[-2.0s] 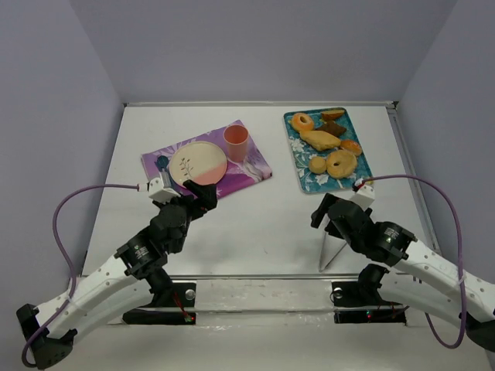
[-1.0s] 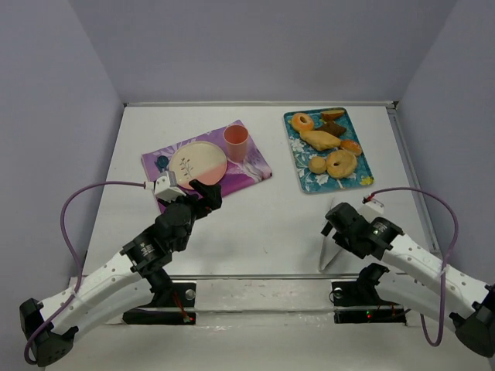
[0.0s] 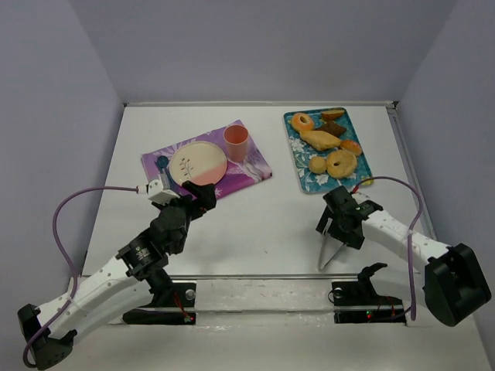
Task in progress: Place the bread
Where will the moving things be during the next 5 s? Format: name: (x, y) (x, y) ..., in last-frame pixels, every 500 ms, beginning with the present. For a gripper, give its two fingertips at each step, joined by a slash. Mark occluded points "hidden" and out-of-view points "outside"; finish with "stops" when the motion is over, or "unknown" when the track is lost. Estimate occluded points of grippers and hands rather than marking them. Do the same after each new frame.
metal tongs: (340, 231) (340, 231) (340, 227) (341, 208) (331, 193) (326, 180) (325, 176) (315, 173) (264, 177) (216, 175) (214, 173)
small round bun: (318, 165) (318, 165) (318, 165) (318, 165) (318, 165) (318, 165) (317, 163) (298, 153) (231, 155) (185, 163) (188, 165)
robot's left gripper: (190, 194)/(212, 184) (184, 191)/(207, 180) (178, 187)/(202, 175) (180, 186)/(203, 175) (181, 186)/(204, 175) (178, 185)/(200, 174) (178, 185)/(200, 174) (179, 186)/(201, 174) (183, 189)/(204, 177) (181, 195)/(199, 181) (181, 196)/(200, 182)
robot's right gripper: (323, 232)/(347, 243) (326, 230)/(349, 239) (334, 230)/(343, 233) (338, 201)/(347, 204) (322, 192)/(339, 196) (315, 182)/(333, 186) (318, 181)/(331, 183) (316, 170)/(325, 172) (254, 189)/(260, 185) (213, 181)/(219, 177) (210, 181)/(221, 175)

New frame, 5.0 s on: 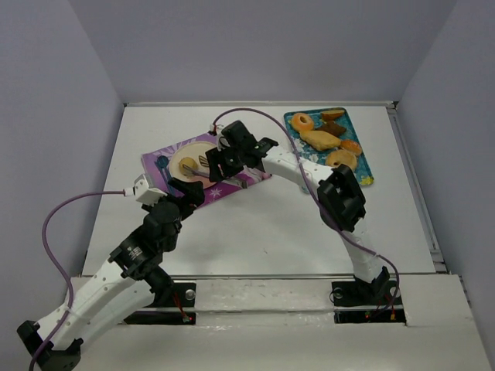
metal tongs: (214, 173) (230, 174) (291, 184) (350, 179) (353, 176) (355, 172) (333, 174) (266, 188) (238, 171) (231, 167) (232, 165)
large pale bagel: (341, 162) (341, 162) (341, 162) (340, 163) (341, 156) (342, 146) (310, 146) (233, 178) (211, 162) (210, 156) (210, 157)
robot's right gripper: (210, 181)/(221, 175) (226, 182)/(239, 176) (299, 184)/(310, 185) (342, 178)/(354, 185) (342, 182)/(354, 190) (346, 175)/(350, 177) (331, 176)/(336, 176) (259, 200)/(262, 197) (233, 171)/(237, 169) (226, 169)/(238, 167) (226, 164)/(239, 161)

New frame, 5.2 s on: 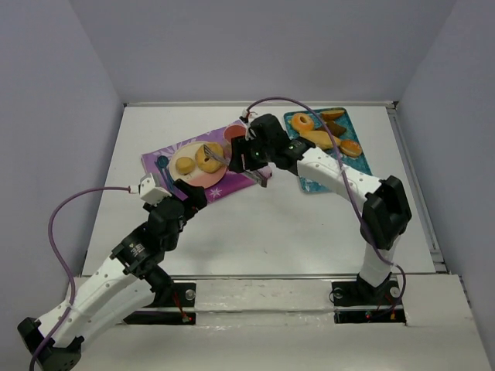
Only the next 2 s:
metal tongs: (234, 164) (269, 192) (295, 212) (298, 217) (298, 220)
robot's right gripper: (229, 169)/(242, 165) (254, 210)/(266, 202) (288, 216)/(306, 214) (292, 224)/(317, 221) (301, 204)/(326, 204)

